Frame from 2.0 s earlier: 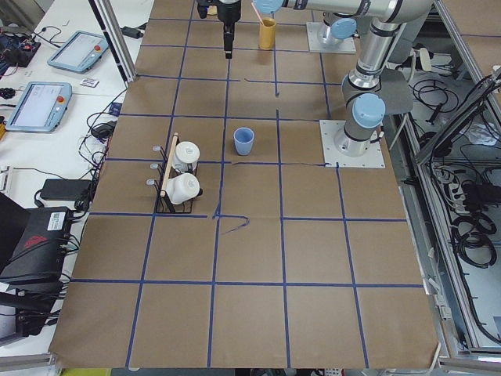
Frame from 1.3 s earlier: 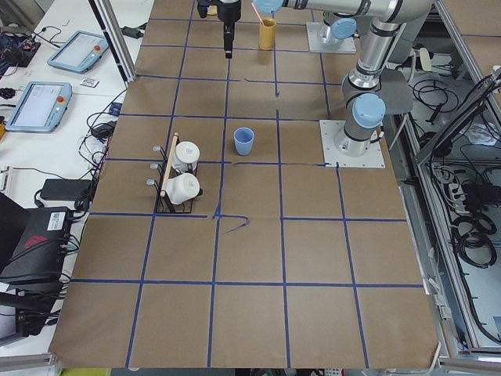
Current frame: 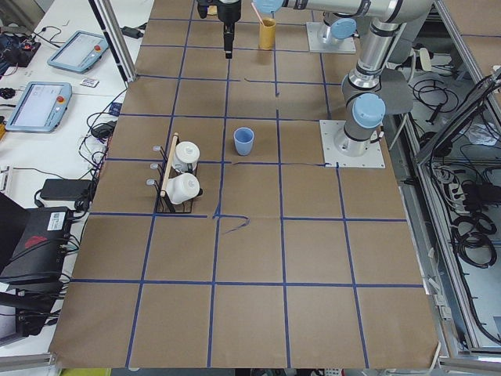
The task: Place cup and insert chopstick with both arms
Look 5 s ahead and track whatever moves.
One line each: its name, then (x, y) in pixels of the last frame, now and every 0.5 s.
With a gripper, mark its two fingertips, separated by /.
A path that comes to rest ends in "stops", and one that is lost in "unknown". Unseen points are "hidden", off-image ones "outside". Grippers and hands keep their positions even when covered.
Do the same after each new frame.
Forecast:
light blue cup: (243, 141) (243, 141) (243, 141) (243, 141) (243, 141) (243, 141) (243, 141) (238, 136) (233, 131) (224, 108) (213, 77)
pink chopstick: (261, 22) (261, 22) (261, 22) (261, 22) (261, 22) (261, 22) (261, 22) (261, 21) (260, 21) (261, 13) (262, 3)
left gripper: (229, 59)/(229, 56) (229, 59)/(229, 57) (229, 59)/(229, 57) (230, 64)/(230, 61) (234, 93)/(233, 89) (238, 122)/(236, 117) (243, 139)/(240, 132) (238, 132)/(235, 128) (232, 126)/(231, 123) (224, 102)/(223, 99) (214, 70)/(214, 68)

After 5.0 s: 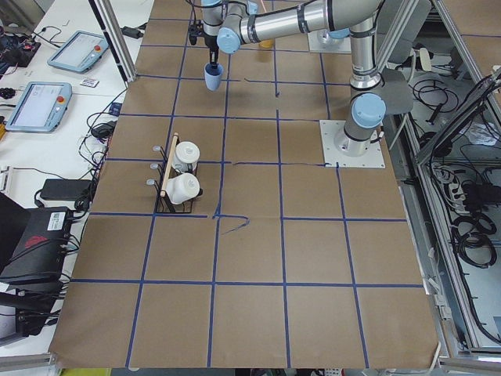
pink chopstick: (262, 3) hidden hidden hidden (226, 12) (219, 23) (213, 35) (212, 44) (213, 52) (213, 56) (213, 58)
left gripper: (214, 70)/(214, 68) (209, 62)/(209, 60) (208, 64)/(208, 61) (207, 58)/(207, 54) (207, 51)/(207, 47) (215, 56)/(215, 51) (224, 61)/(224, 55) (229, 62)/(229, 56) (233, 61)/(232, 56) stops
right gripper: outside outside outside outside outside outside (210, 21)/(211, 20) (209, 27)/(211, 25) (209, 35)/(211, 33) (205, 33)/(209, 28) outside

